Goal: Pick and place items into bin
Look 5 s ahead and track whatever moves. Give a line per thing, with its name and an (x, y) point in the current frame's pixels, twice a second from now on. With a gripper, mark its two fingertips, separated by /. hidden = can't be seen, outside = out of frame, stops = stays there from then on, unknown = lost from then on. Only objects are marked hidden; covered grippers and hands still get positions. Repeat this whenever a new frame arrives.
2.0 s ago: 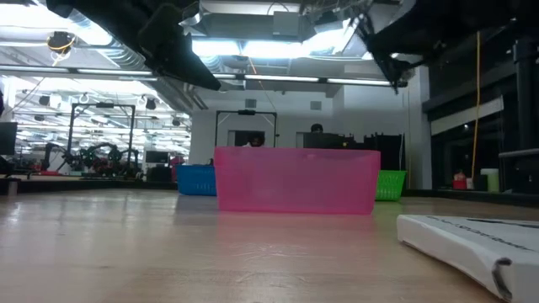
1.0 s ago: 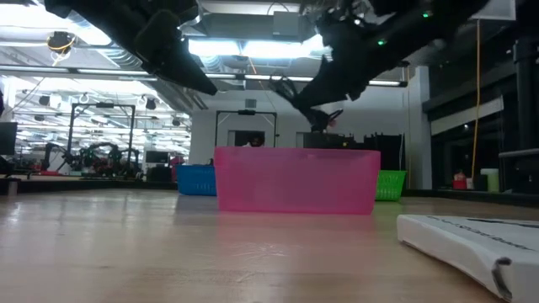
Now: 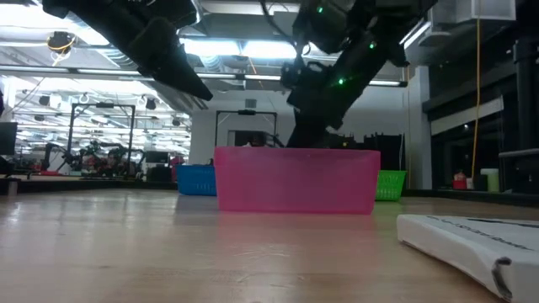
robot's left gripper: (211, 99)/(211, 99) (211, 99)/(211, 99) (211, 99)/(211, 99) (211, 99)/(211, 99) (212, 98)/(212, 98) (215, 94)/(215, 94) (232, 88)/(232, 88) (260, 106)/(260, 106) (278, 126)/(278, 126) (277, 129)/(277, 129) (272, 125)/(278, 128)
robot's right gripper: (283, 154)/(284, 153) (282, 162)/(283, 162) (279, 162)/(282, 161) (281, 156)/(282, 155) (290, 86)/(290, 86) (325, 64)/(325, 64) (353, 55)/(353, 55) stops

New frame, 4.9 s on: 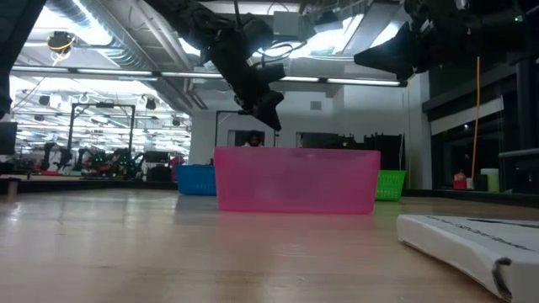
robot's left gripper: (274, 127)/(279, 129) (273, 123)/(282, 127) (265, 127)/(275, 127) (267, 147)/(278, 145) (265, 154)/(277, 152) (262, 176)/(274, 175) (264, 175)/(276, 175) (262, 182)/(274, 182) (263, 184)/(272, 184) (268, 180)/(269, 180) (266, 181)/(270, 181)
robot's right gripper: (354, 56)/(354, 56) (354, 56)/(354, 56) (354, 55)/(354, 55) (354, 56)/(354, 56) (354, 60)/(354, 60) (355, 66)/(355, 66) stops

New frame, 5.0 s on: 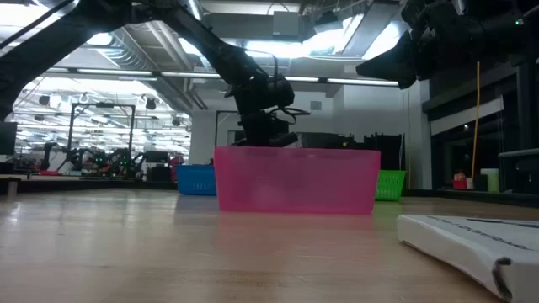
blue plastic basket: (202, 180) (202, 180) (202, 180) (202, 180) (201, 180) (194, 180) (188, 179) stops
robot's left gripper: (266, 181)/(270, 181) (263, 182)/(272, 183) (266, 183)/(275, 184) (266, 187)/(274, 188) (260, 187)/(262, 188) (253, 182)/(253, 182) (255, 181)/(255, 181) (250, 154)/(250, 154) (228, 148)/(232, 148) (226, 152)/(231, 155) (221, 163)/(225, 166)
robot's right gripper: (356, 68)/(356, 68) (356, 68)/(356, 68) (356, 68)/(356, 68) (356, 68)/(356, 68) (357, 71)/(357, 71) (358, 74)/(357, 74) (358, 75)/(358, 75) (358, 76)/(358, 76) stops

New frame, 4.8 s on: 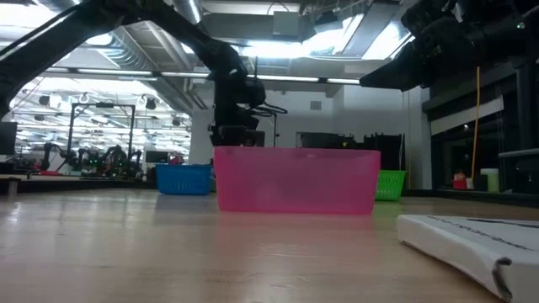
small yellow item: (218, 185) (218, 185) hidden hidden hidden (239, 144) (238, 119) (233, 100) (212, 103) (195, 111) (186, 126)
robot's left gripper: (221, 160)/(225, 163) (219, 169)/(223, 172) (215, 177)/(218, 180) (211, 186)/(213, 190) (213, 186)/(213, 189) (232, 151)/(232, 152) (240, 105)/(241, 101) (232, 103)/(233, 97) (210, 102)/(211, 97) (191, 121)/(193, 120) (185, 126)/(188, 125)

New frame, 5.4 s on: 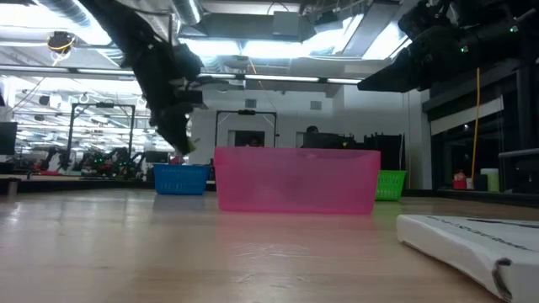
small yellow item: (186, 147) (185, 163) hidden hidden hidden hidden hidden hidden hidden hidden hidden
robot's left gripper: (183, 151)/(186, 151) (179, 166)/(183, 167) (182, 163)/(186, 164) (200, 116)/(203, 112) (217, 67)/(215, 56) (246, 62)/(237, 45) (276, 111)/(262, 96) (285, 113)/(274, 102) (288, 101)/(281, 86) (287, 96)/(282, 82) (288, 95)/(281, 84)
robot's right gripper: (357, 84)/(357, 84) (357, 84)/(357, 84) (357, 84)/(357, 84) (357, 84)/(357, 84) (357, 84)/(357, 84) (357, 84)/(357, 84) (354, 75)/(354, 75) (355, 77)/(355, 77) (377, 75)/(377, 75) outside outside

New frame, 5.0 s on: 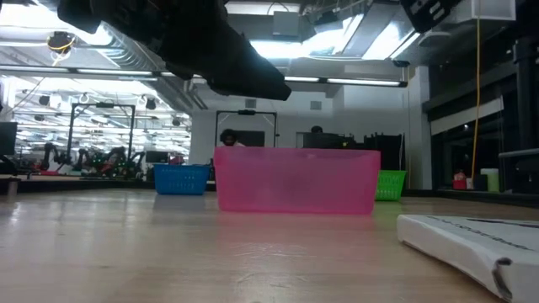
flat white cardboard box: (501, 248) (501, 248) (501, 248) (501, 248) (501, 248) (501, 248) (501, 248) (501, 244) (491, 233) (466, 224) (458, 218)
robot's left gripper: (288, 95)/(281, 84) (288, 94)/(280, 84) (307, 64)/(306, 47) (333, 132)/(325, 144) (329, 96)/(312, 108) (334, 93)/(320, 104) (334, 94)/(318, 104) (334, 94)/(318, 104) (334, 95)/(319, 105) (338, 88)/(314, 112) (326, 193)/(289, 256)
robot's right gripper: outside outside (496, 9)/(496, 9) outside outside outside outside outside outside outside outside

